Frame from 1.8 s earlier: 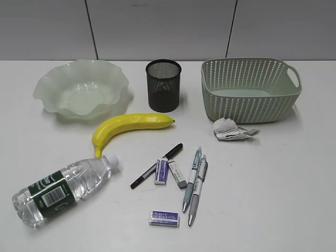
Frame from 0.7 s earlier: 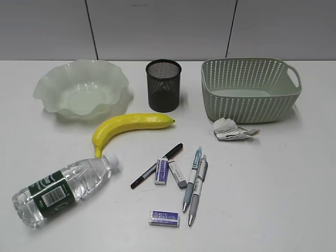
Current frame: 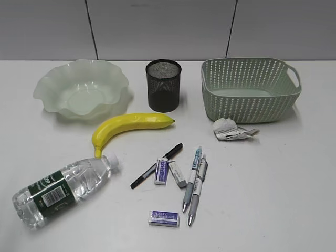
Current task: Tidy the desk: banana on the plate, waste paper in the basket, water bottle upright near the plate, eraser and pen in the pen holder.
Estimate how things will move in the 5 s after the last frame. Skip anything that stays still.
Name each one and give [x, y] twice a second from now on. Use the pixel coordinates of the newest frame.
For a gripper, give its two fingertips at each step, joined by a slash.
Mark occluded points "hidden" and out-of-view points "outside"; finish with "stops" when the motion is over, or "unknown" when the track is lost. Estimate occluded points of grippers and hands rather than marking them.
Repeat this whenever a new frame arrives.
yellow banana: [127, 125] [127, 125] [127, 125] [127, 125] [129, 124] [130, 124] [127, 117] [109, 92] [92, 66] [75, 51] [74, 75]
robot's left gripper: outside outside [95, 55]/[114, 69] [133, 98]/[143, 116] [135, 112]/[141, 131] [139, 113]/[143, 124] [143, 115]/[145, 126] [141, 107]/[142, 118] [140, 68]/[143, 81] [79, 34]/[89, 42] [73, 51]/[87, 58]

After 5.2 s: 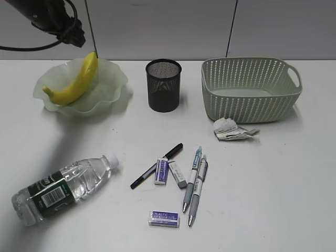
crumpled waste paper: [234, 130] [234, 130] [234, 130] [234, 130] [234, 130] [234, 130] [234, 130] [234, 131] [224, 136] [222, 76] [226, 84]
robot's left gripper: [65, 34]/[81, 43] outside outside stops
robot's right gripper: outside outside outside outside outside [273, 127]/[289, 102] [255, 147]/[266, 129] [242, 147]/[252, 131] [236, 140]/[237, 140] [225, 93]/[226, 93] [240, 66]/[247, 62]

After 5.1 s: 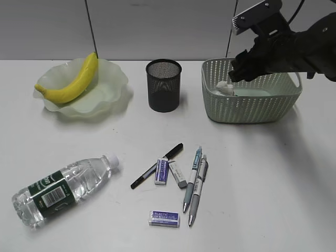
clear water bottle with green label: [63, 190] [63, 190] [63, 190] [63, 190] [63, 190] [63, 190] [63, 190] [60, 182] [56, 157] [52, 134] [56, 128]
robot's left gripper: outside outside outside outside outside [21, 153]/[38, 169] [75, 152]/[91, 172] [79, 170]/[92, 186] [80, 158]/[93, 173] [45, 113]/[65, 123] [48, 112]/[69, 120]
robot's right gripper: [236, 67]/[252, 57] [245, 28]/[272, 14] outside outside outside stops

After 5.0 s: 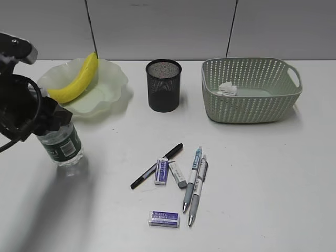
clear water bottle with green label: [56, 129] [61, 122] [63, 132] stops
robot's left gripper: [47, 110]/[68, 118] [54, 103]/[74, 112] [58, 112]/[76, 121] [53, 106]/[77, 117] [28, 58]/[57, 71] outside outside outside outside stops
robot's right gripper: outside outside outside outside outside outside outside outside [284, 119]/[318, 120] [214, 162]/[240, 164] [200, 162]/[220, 164]

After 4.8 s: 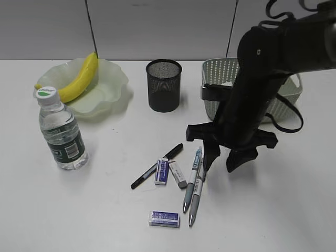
grey and white pen: [198, 190] [198, 190] [202, 192] [209, 196] [209, 196] [209, 196] [209, 196] [209, 196] [210, 195] [217, 190] [224, 172]
robot's right gripper: [207, 168]/[228, 169] [200, 164]/[220, 165] [201, 171]/[221, 171] [216, 180]/[237, 177] [218, 169]/[244, 166] [201, 184]/[236, 192] [203, 176]/[236, 190] [207, 174]/[236, 188] [209, 183]/[233, 195] [216, 187]/[223, 191] [227, 157]/[235, 160]

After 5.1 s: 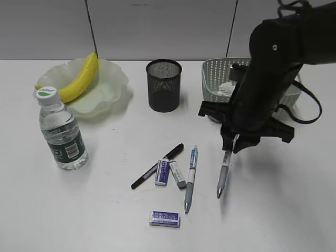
grey and white pen: [227, 162] [224, 93] [195, 33] [175, 33] [166, 56] [159, 78] stops
robot's left gripper: outside outside outside outside outside outside outside outside outside outside [91, 118]/[104, 132]
robot's right gripper: [228, 147]/[235, 149] [220, 73]/[228, 73] [190, 16]/[197, 14] [170, 23]/[176, 22] [162, 47]/[168, 45] [156, 45]/[179, 38] [205, 39]/[235, 29] outside outside outside outside

